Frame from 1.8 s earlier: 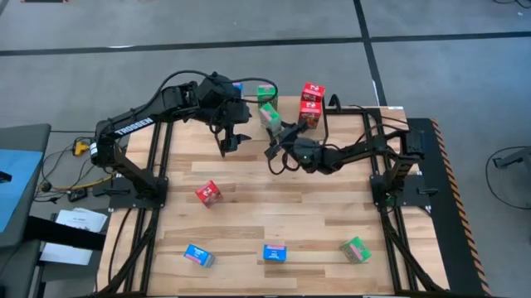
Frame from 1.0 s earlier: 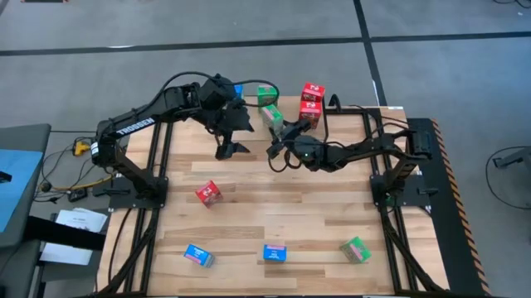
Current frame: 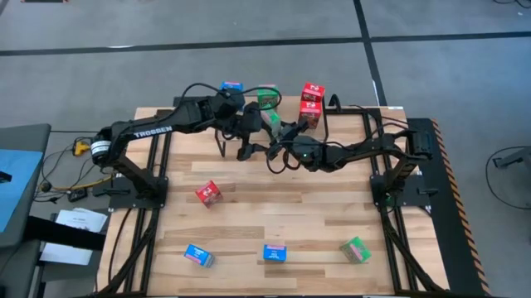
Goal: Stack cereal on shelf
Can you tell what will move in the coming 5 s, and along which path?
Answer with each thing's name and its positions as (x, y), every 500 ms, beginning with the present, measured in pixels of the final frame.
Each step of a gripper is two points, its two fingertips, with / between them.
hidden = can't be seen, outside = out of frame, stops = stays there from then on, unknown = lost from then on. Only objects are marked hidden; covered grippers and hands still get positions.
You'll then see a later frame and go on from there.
robot's left gripper: (272, 129)/(270, 148) (275, 128)/(274, 146) (274, 126)/(275, 144) (273, 123)/(274, 141) (272, 126)/(273, 144) (264, 128)/(264, 146) (252, 140)/(252, 157) (258, 122)/(261, 140) (258, 118)/(262, 136) (261, 119)/(264, 136) (264, 123)/(267, 139)
robot's right gripper: (267, 129)/(278, 120) (267, 130)/(278, 120) (266, 133)/(277, 124) (269, 141)/(279, 131) (271, 139)/(281, 129) (272, 146)/(282, 134) (291, 162)/(300, 149) (292, 157)/(303, 147) (288, 145)/(299, 137) (286, 138)/(297, 130) (285, 134)/(297, 127)

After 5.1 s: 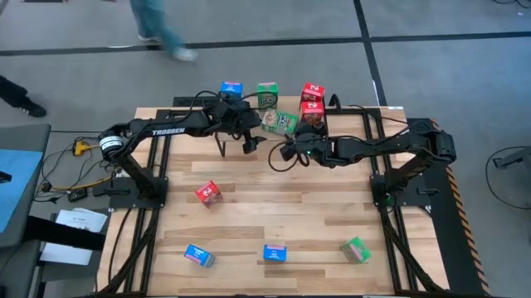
green cereal box: (279, 123) (277, 124) (276, 122) (275, 122) (274, 125) (272, 130) (269, 135) stops
green cereal box: (267, 96) (267, 96) (268, 100) (269, 103) (268, 105) stops
blue cereal box: (231, 96) (231, 96) (233, 100) (233, 108) stops
wooden shelf with black frame: (271, 121) (271, 121) (273, 124) (275, 128) stops
robot's left gripper: (264, 123)/(267, 139) (264, 130)/(267, 146) (265, 133)/(267, 150) (268, 141)/(269, 157) (265, 145)/(265, 162) (263, 150)/(262, 168) (261, 159)/(258, 175) (262, 158)/(260, 174) (266, 153)/(265, 169) (258, 148)/(258, 165) (242, 142)/(242, 160)
robot's right gripper: (284, 135)/(296, 128) (280, 137)/(291, 129) (274, 133)/(285, 124) (270, 126)/(281, 117) (269, 129)/(280, 118) (267, 133)/(277, 121) (264, 140)/(272, 128) (262, 145)/(269, 132) (262, 142)/(270, 129) (266, 151)/(273, 137) (261, 165)/(268, 152)

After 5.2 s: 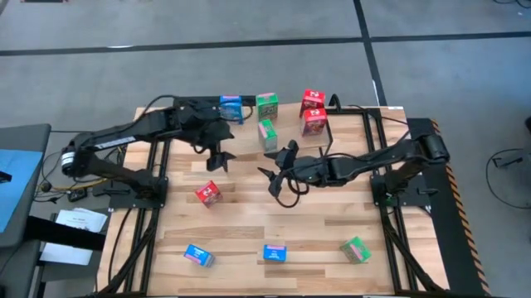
green cereal box: (268, 136) (268, 134) (269, 131) (269, 131) (269, 130) (270, 127) (270, 125) stops
robot's left gripper: (234, 138)/(235, 156) (227, 134)/(229, 153) (227, 134)/(229, 153) (227, 134)/(229, 153) (227, 134)/(229, 153) (227, 134)/(229, 153) (227, 134)/(229, 153) (227, 134)/(229, 153) (225, 140)/(227, 158) (230, 155)/(232, 173) (235, 160)/(236, 178)
robot's right gripper: (258, 168)/(265, 155) (259, 162)/(267, 150) (261, 156)/(271, 145) (262, 159)/(271, 148) (258, 157)/(267, 146) (261, 149)/(271, 139) (265, 143)/(276, 134) (266, 139)/(278, 130) (265, 147)/(276, 136) (279, 132)/(289, 119) (307, 101)/(321, 90)

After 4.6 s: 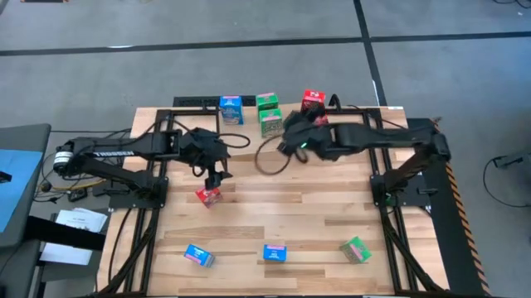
blue cereal box: (231, 110) (233, 109) (235, 107) (234, 101) (233, 97) stops
robot's left gripper: (231, 157)/(233, 175) (236, 161)/(237, 179) (237, 157)/(239, 175) (230, 148)/(235, 165) (229, 144)/(234, 160) (231, 148)/(235, 165) (225, 139)/(230, 157) (219, 130)/(225, 149) stops
robot's right gripper: (284, 123)/(294, 111) (311, 99)/(325, 87) (314, 100)/(328, 89) (313, 102)/(326, 90) (313, 102)/(326, 90) (313, 103)/(327, 91) (326, 110)/(339, 99) (325, 133)/(337, 125) (305, 145)/(315, 134) (300, 141)/(311, 131) (300, 136)/(311, 127)

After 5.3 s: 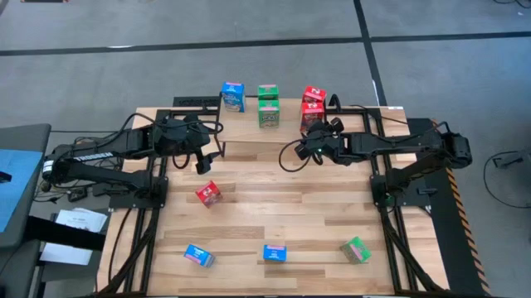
robot's right gripper: (301, 132)/(313, 124) (297, 136)/(308, 128) (296, 131)/(307, 124) (295, 128)/(307, 122) (298, 135)/(309, 127) (303, 132)/(314, 124) (306, 133)/(318, 125) (310, 133)/(321, 123) (317, 105)/(331, 97) (331, 98)/(345, 91) (327, 102)/(340, 96)

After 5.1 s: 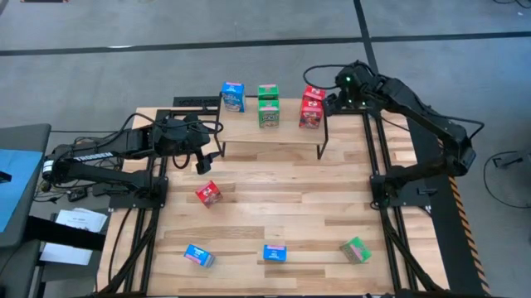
robot's left gripper: (218, 131)/(224, 150) (218, 131)/(224, 150) (218, 131)/(224, 150) (218, 131)/(224, 150) (218, 131)/(224, 150) (217, 129)/(223, 148) (209, 118)/(219, 135) (192, 97)/(207, 112) (200, 102)/(213, 120) (218, 121)/(226, 141) (222, 137)/(225, 156)
robot's right gripper: (327, 100)/(339, 95) (329, 110)/(341, 105) (324, 103)/(336, 98) (323, 99)/(335, 94) (322, 98)/(335, 93) (328, 104)/(340, 97) (334, 118)/(344, 109) (330, 134)/(341, 128) (324, 154)/(333, 147) (324, 179)/(333, 170) (326, 196)/(336, 187)

